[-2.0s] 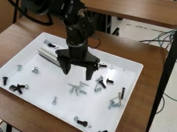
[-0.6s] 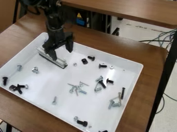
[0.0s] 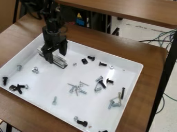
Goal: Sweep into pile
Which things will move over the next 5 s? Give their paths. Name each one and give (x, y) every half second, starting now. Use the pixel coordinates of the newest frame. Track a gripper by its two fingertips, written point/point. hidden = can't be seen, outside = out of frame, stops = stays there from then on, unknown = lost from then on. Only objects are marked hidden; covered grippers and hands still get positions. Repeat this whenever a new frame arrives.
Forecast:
aluminum extrusion bar: (52, 58) (52, 57) (53, 57) (50, 56) (48, 54) (45, 54) (43, 55) (64, 64) (86, 79) (91, 86) (62, 65)
short black socket bolt: (91, 58) (91, 58) (91, 58) (91, 58) (91, 58) (91, 58) (91, 58) (95, 60) (117, 71) (131, 74) (128, 75)
black countersunk screw: (103, 64) (103, 65) (103, 66) (103, 65) (103, 65) (103, 65) (103, 65) (103, 65) (113, 69) (117, 72) (117, 72)
black rectangular nut: (85, 61) (85, 61) (85, 61) (85, 61) (85, 61) (85, 61) (85, 61) hidden hidden (118, 86) (118, 86)
black socket bolt: hidden hidden hidden hidden hidden hidden (56, 54) (80, 64) (106, 82) hidden (108, 86)
black flat-head bolt: (102, 84) (102, 84) (102, 84) (102, 84) (102, 84) (102, 84) (102, 84) (102, 84) (105, 89) (109, 97) (109, 97)
black button-head screw: (110, 81) (110, 81) (110, 81) (110, 81) (110, 81) (110, 81) (110, 81) (110, 81) (113, 83) (120, 90) (120, 90)
silver bolt: (83, 91) (83, 91) (83, 91) (83, 91) (83, 91) (83, 91) (83, 91) (83, 91) (87, 97) (93, 107) (93, 107)
silver hex bolt: (72, 90) (72, 90) (72, 90) (72, 90) (72, 90) (72, 90) (72, 90) (72, 90) (73, 93) (72, 94) (70, 94)
silver hex nut: (75, 64) (75, 64) (75, 64) (75, 64) (75, 64) (75, 64) (75, 64) hidden hidden (114, 89) (115, 89)
shiny silver nut: (111, 67) (111, 67) (111, 67) (111, 67) (111, 67) (111, 67) (111, 67) (111, 67) (119, 70) (123, 71) (123, 71)
black robot gripper: (51, 64)/(64, 56) (52, 63)/(61, 56) (51, 63)/(59, 57) (47, 60)/(56, 57) (43, 58)/(53, 57) (40, 56)/(49, 58) (38, 55)/(45, 59) (59, 61)/(65, 68) (83, 75)/(89, 83) (87, 83)/(96, 90) (57, 65)/(66, 68)

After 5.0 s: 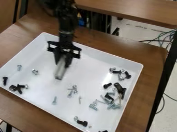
aluminum extrusion bar: (62, 65) (39, 62) (25, 65) (23, 69) (50, 78) (78, 90) (85, 100) (73, 90) (39, 70) (28, 74) (36, 79)
large black socket bolt: (82, 123) (82, 123) (82, 123) (82, 123) (82, 123) (82, 123) (83, 122) (84, 120) (87, 119) stops
black socket bolt: (108, 86) (105, 81) (105, 78) (105, 79) (106, 82) (107, 84) (110, 85) (108, 84) (104, 82) (102, 76) (102, 72)
short silver screw: (19, 68) (19, 68) hidden (15, 71) stops
black button-head screw: (21, 86) (21, 86) (21, 86) (21, 86) (21, 86) (21, 86) (21, 86) (21, 86) (21, 86) (21, 86) (27, 85)
small silver fastener: (27, 87) (27, 87) (27, 87) (27, 87) (27, 87) (27, 88) (27, 88) (27, 88) (27, 88) (25, 89) (23, 92)
silver bolt: (93, 107) (93, 107) (93, 107) (93, 107) (93, 107) (95, 109) (103, 114) (107, 117) stops
silver hex bolt: (70, 94) (70, 94) (70, 94) (70, 94) (74, 94) (80, 99) (91, 120) (95, 126) stops
black robot gripper: (57, 65)/(66, 68) (33, 60)/(42, 65) (19, 64)/(29, 68) (18, 68)/(27, 73) (45, 76)/(55, 81) (74, 87)/(84, 93) (80, 100)/(90, 104) (67, 92)/(78, 94) (33, 72)/(44, 73) (22, 76)/(33, 77) (30, 80)/(41, 82)

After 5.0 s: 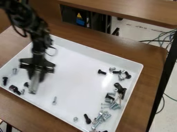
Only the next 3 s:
aluminum extrusion bar: (36, 79) (67, 92) (82, 100) (94, 106) (100, 105) (77, 86) (64, 78)
large black socket bolt: (87, 119) (87, 119) (91, 121) (99, 124) (105, 126) (93, 116) (95, 103)
black socket bolt: (102, 72) (102, 71) (102, 72) hidden hidden (102, 76) (102, 72)
silver hex bolt: (54, 101) (60, 108) stops
black button-head screw: (27, 85) (37, 83) stops
silver bolt: (107, 117) (107, 117) (107, 117) (109, 116) (114, 116) stops
silver hex bolt: (95, 126) (95, 126) (97, 127) (99, 130) stops
black robot gripper: (30, 80)/(41, 82) (62, 92)/(72, 95) (76, 101)/(88, 103) (88, 107)/(100, 108) (95, 106)/(107, 107) (72, 89)/(83, 87) (59, 82)/(70, 80)

